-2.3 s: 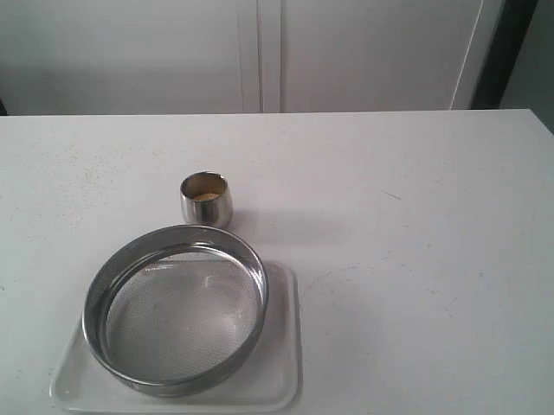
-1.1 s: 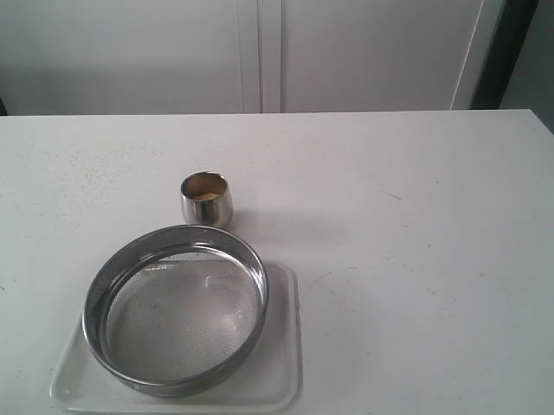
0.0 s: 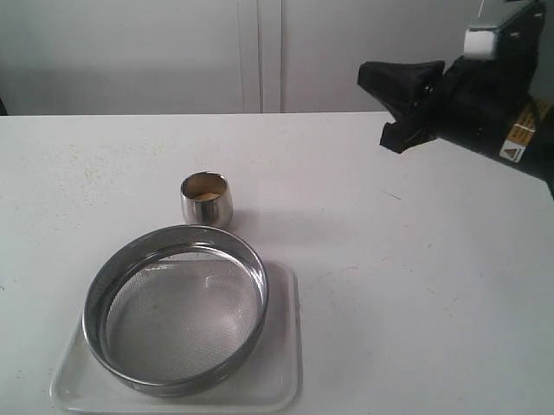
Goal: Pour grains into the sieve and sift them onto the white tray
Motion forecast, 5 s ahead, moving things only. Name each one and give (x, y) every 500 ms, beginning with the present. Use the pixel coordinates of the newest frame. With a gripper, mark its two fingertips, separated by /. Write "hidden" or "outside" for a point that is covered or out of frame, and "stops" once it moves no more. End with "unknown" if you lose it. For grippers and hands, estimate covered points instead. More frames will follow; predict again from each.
robot's right gripper: (359, 73)/(359, 73) (311, 138)/(311, 138) (286, 183)/(290, 167) (257, 177)/(287, 142) (240, 198)/(266, 162) (230, 193)/(249, 159) (226, 197)/(245, 166) (220, 211)/(238, 176) (196, 225)/(218, 183) (190, 219)/(217, 183) (190, 213)/(215, 181)

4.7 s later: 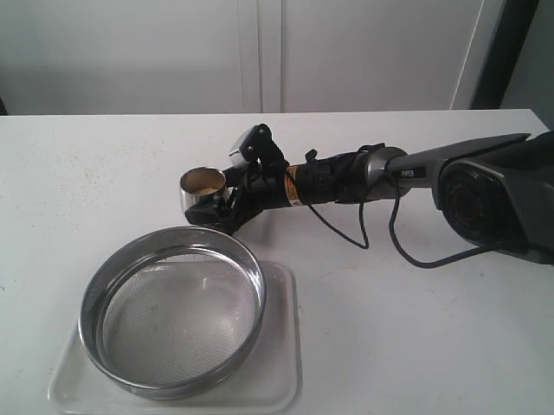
small steel cup: (205, 195) (209, 189) (210, 179) (210, 168) (210, 150) (211, 137) (218, 141) (230, 156) (244, 168) (255, 183) (261, 197)
yellow and white grains: (205, 195) (210, 189) (211, 179) (212, 168) (211, 151) (212, 138) (220, 141) (233, 155) (246, 167) (256, 182) (262, 195)
robot's right gripper: (188, 215)/(216, 179) (193, 210)/(215, 182) (195, 209)/(217, 180) (194, 188)/(217, 159) (189, 169)/(214, 142) (191, 157)/(217, 127) (197, 162)/(224, 130) (209, 183)/(236, 145) (221, 198)/(249, 155) (230, 216)/(259, 169) (239, 238)/(267, 185)

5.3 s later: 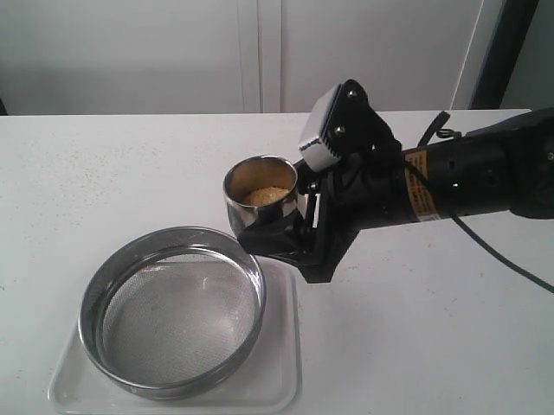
small steel cup: (265, 205) (248, 211) (232, 218) (230, 218) (226, 219) (221, 230) (218, 240) (216, 237) (208, 237) (202, 241) (204, 242)
yellow and white grains: (266, 202) (247, 217) (229, 232) hidden hidden hidden hidden hidden hidden hidden (190, 258)
robot's right gripper: (238, 242)/(265, 187) (221, 265)/(245, 199) (215, 263)/(239, 194) (218, 263)/(236, 191) (214, 264)/(229, 195) (216, 263)/(219, 193) (226, 265)/(218, 198) (232, 261)/(214, 197) (223, 251)/(201, 189) (223, 266)/(195, 209) (225, 265)/(193, 210)

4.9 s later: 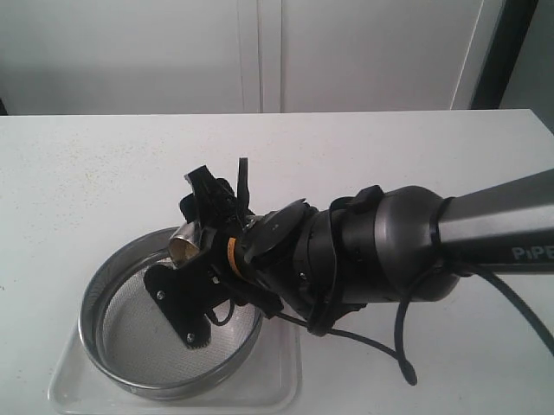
small steel cup: (204, 242) (202, 244) (207, 238) (210, 234) (210, 233) (209, 231) (208, 229) (206, 225) (193, 220) (172, 229) (215, 205)
yellow and white grains: (190, 258) (188, 261) (186, 304) (188, 328) (193, 325) (199, 322) (204, 320) stops
robot's right gripper: (226, 264)/(195, 209) (224, 265)/(191, 212) (231, 258)/(194, 208) (238, 250)/(197, 204) (249, 240)/(202, 200) (245, 238)/(191, 205) (237, 237)/(177, 211) (234, 233)/(170, 212) (215, 228)/(151, 201) (203, 249)/(147, 209) (195, 198)/(227, 136)

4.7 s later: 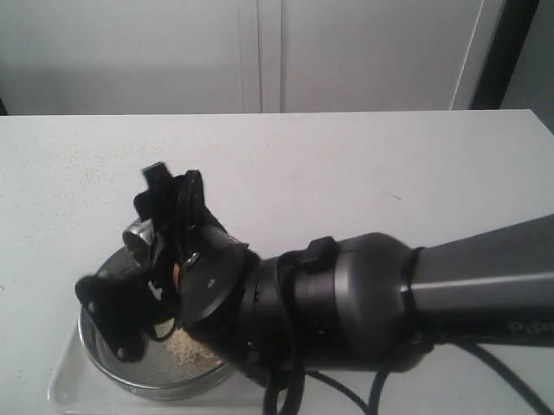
small steel cup: (164, 235) (249, 185) (333, 134) (396, 118) (394, 104) (445, 86) (403, 63) (451, 137) (424, 186) (409, 203) (402, 212)
robot's right gripper: (187, 258)/(159, 196) (224, 156)/(274, 110) (297, 114)/(356, 103) (361, 128)/(419, 117) (359, 112)/(420, 102) (400, 102)/(469, 79) (370, 62)/(432, 64) (417, 148)/(481, 144) (395, 198)/(452, 190) (379, 219)/(431, 209) (375, 219)/(426, 208)

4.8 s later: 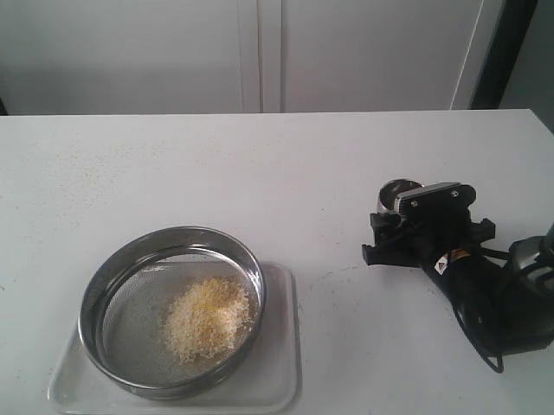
robot's right gripper: (376, 219)/(427, 208) (373, 218)/(424, 207) (373, 218)/(424, 207) (372, 232)/(425, 220) (377, 201)/(433, 189) (398, 169)/(438, 162) (428, 194)/(429, 194) (379, 264)/(379, 264) (424, 233)/(424, 233) (506, 186)/(506, 186) (537, 174)/(537, 174)

